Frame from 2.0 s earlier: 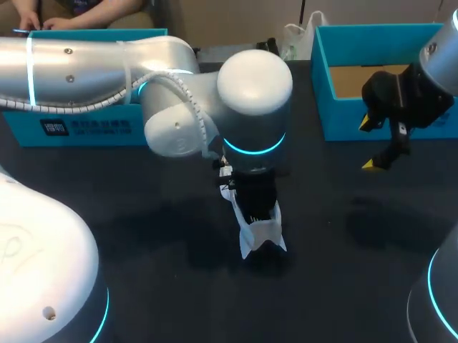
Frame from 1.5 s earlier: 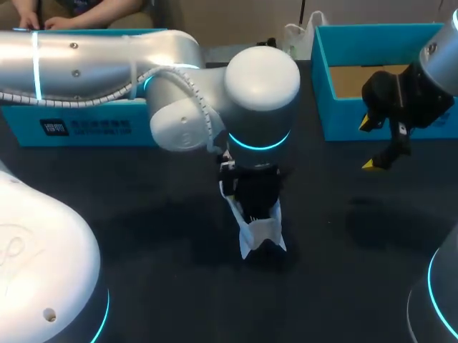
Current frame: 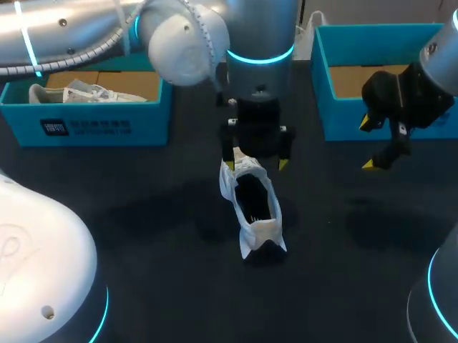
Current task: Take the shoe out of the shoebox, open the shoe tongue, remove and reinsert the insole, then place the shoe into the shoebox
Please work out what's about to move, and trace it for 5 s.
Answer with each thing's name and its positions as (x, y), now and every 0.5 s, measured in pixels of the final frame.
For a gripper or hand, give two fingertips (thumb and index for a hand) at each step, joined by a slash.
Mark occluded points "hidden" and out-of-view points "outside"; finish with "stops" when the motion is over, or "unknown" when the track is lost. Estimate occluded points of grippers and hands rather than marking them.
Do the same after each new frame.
robot's left gripper: (276, 166)/(235, 168) (257, 150)/(230, 153) (252, 158)/(235, 160) (253, 169)/(237, 171) (254, 172)/(240, 174) (259, 173)/(244, 174) (260, 179)/(248, 181) (256, 184)/(243, 187) (260, 185)/(248, 190) (262, 186)/(250, 191) (261, 172)/(241, 193)

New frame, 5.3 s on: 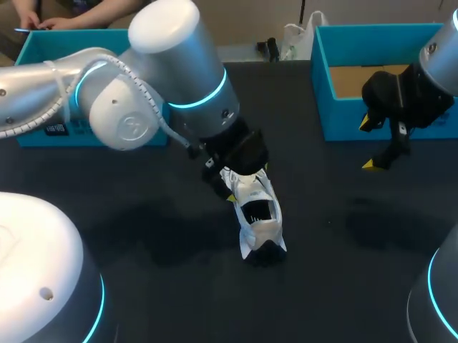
white and beige sneaker: (253, 207) (253, 207) (253, 207) (253, 207) (253, 207) (252, 206) (250, 204) (249, 202) (248, 166) (252, 133) (252, 115)
robot's left gripper: (261, 169)/(234, 198) (266, 169)/(251, 204) (269, 171)/(273, 208) (267, 195)/(274, 233) (264, 214)/(273, 251) (261, 224)/(272, 260) (263, 240)/(268, 257) (262, 246)/(265, 252) (266, 215)/(268, 221) (269, 181)/(272, 188) (268, 161)/(270, 166)

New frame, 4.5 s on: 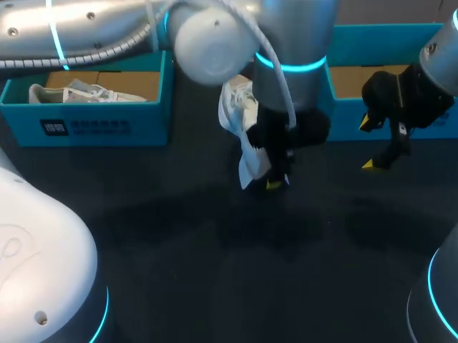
white and beige sneaker: (252, 133) (252, 115) (245, 105) (239, 96) (221, 82) (186, 62) (150, 43) (116, 28) (86, 19) (74, 16) (72, 14)
hand on the left: outside outside outside outside outside outside (37, 26)/(29, 29) (36, 20)/(32, 28) (37, 16)/(35, 28) outside outside
hand on the right: outside outside outside outside (42, 24)/(51, 29) (39, 24)/(50, 29) (37, 24)/(49, 29) (46, 14)/(53, 24) (71, 6)/(74, 19) (100, 4)/(105, 15) (106, 5)/(110, 18)
robot's left gripper: (269, 181)/(272, 188) (268, 161)/(270, 166) (269, 153)/(271, 159) (267, 152)/(268, 158) (228, 121)/(229, 126) (189, 95)/(189, 100) (153, 70)/(153, 74) (114, 55)/(114, 59) (78, 46)/(78, 49) (69, 41)/(69, 45) (62, 38)/(61, 42)

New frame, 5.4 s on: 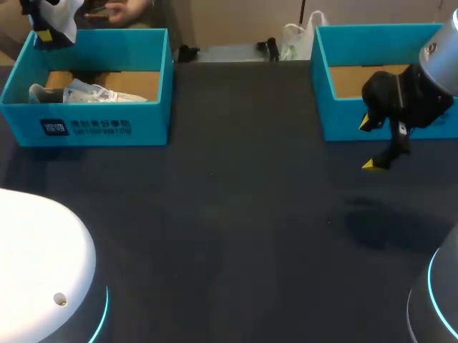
white and beige sneaker: (60, 12) (54, 14) (56, 20) (60, 22) (63, 25) (68, 32) (75, 40) (83, 43) (90, 50) (95, 62) (100, 69)
robot's left gripper: (49, 36)/(48, 39) (40, 42)/(39, 46) (23, 41)/(18, 44) (9, 38)/(2, 40) (6, 34)/outside (9, 33)/(1, 32) (20, 42)/(13, 42) (31, 46)/(24, 46) (41, 53)/(35, 52) (46, 64)/(40, 64) (51, 71)/(46, 70)

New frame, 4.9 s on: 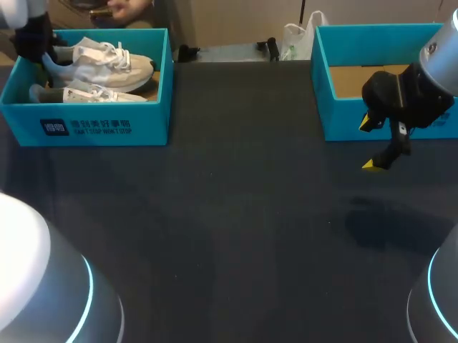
robot's left gripper: (51, 70)/(45, 69) (55, 76)/(49, 76) (64, 73)/(41, 71) (59, 61)/(39, 60) (50, 58)/(34, 58) (45, 67)/(12, 64) (38, 68)/(3, 65) (41, 82)/(10, 79) (41, 90)/(24, 89) (40, 97)/(24, 96) (42, 105)/(26, 104)

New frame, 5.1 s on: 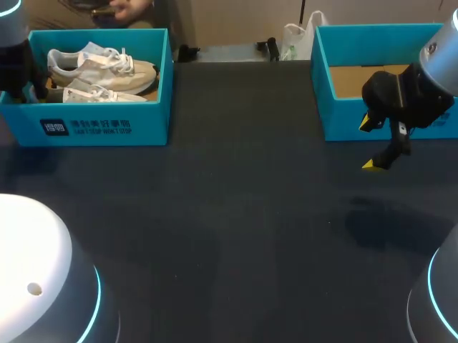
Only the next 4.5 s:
white sneaker with black N logo: (88, 106) (85, 101) (83, 96) (79, 87) (71, 62) (64, 41) (65, 39) (72, 44) (89, 60) (113, 80)
robot's left gripper: (42, 106)/(26, 105) (41, 111)/(29, 111) (34, 112)/(28, 111) (24, 87)/(18, 85) (11, 61)/(4, 60) outside outside outside (12, 63)/(4, 62) (46, 87)/(38, 86)

